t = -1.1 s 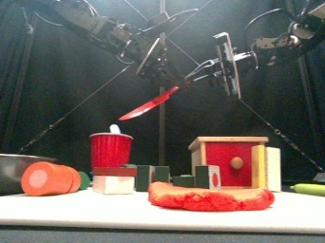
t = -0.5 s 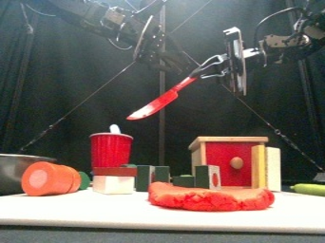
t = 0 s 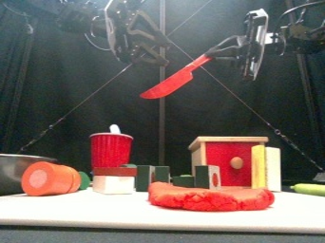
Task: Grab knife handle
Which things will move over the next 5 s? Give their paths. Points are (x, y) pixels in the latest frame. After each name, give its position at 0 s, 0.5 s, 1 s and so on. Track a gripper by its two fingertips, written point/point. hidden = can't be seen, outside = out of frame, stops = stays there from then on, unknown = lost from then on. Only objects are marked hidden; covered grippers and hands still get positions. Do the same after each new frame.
red plastic knife: (177, 80) (181, 78) (182, 77) (182, 76) (183, 78) (179, 73) (177, 74) (181, 84) (189, 91) (196, 88) (198, 89)
robot's left gripper: (170, 57)/(173, 40) (157, 79)/(158, 63) (157, 91)/(159, 75) (160, 94)/(162, 86) (160, 93)/(161, 89) (157, 88)/(156, 84) (152, 89)/(151, 84) (153, 102)/(152, 97) (159, 109)/(158, 104) (163, 106)/(162, 101) (163, 107)/(162, 102)
robot's right gripper: (208, 54)/(208, 56) (215, 47)/(215, 50) (215, 44)/(215, 46) (216, 44)/(215, 46) (218, 55)/(218, 58) (231, 59)/(230, 81) (238, 47)/(236, 69) (230, 40)/(230, 61) (226, 44)/(227, 67) (227, 51)/(227, 77) (229, 60)/(229, 85)

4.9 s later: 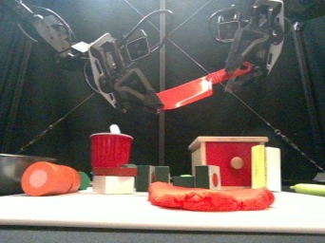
red plastic knife: (198, 89) (198, 91) (197, 92) (198, 91) (198, 90) (202, 89) (206, 88) (204, 86) (203, 88) (202, 91) (201, 94)
robot's left gripper: (163, 107)/(162, 102) (163, 108)/(162, 103) (163, 109)/(162, 104) (163, 110)/(162, 105) (163, 107)/(162, 100) (162, 95)/(160, 78) (155, 67)/(153, 49) (151, 49)/(154, 33) (154, 24)/(157, 7) (161, 22)/(165, 10) (168, 37)/(162, 26)
robot's right gripper: (230, 60)/(229, 85) (227, 61)/(227, 83) (226, 65)/(226, 85) (226, 74)/(226, 78) (227, 77)/(227, 79) (232, 77)/(232, 78) (239, 75)/(239, 77) (236, 75)/(236, 76) (235, 77)/(235, 79) (234, 80)/(234, 82) (233, 83)/(233, 85)

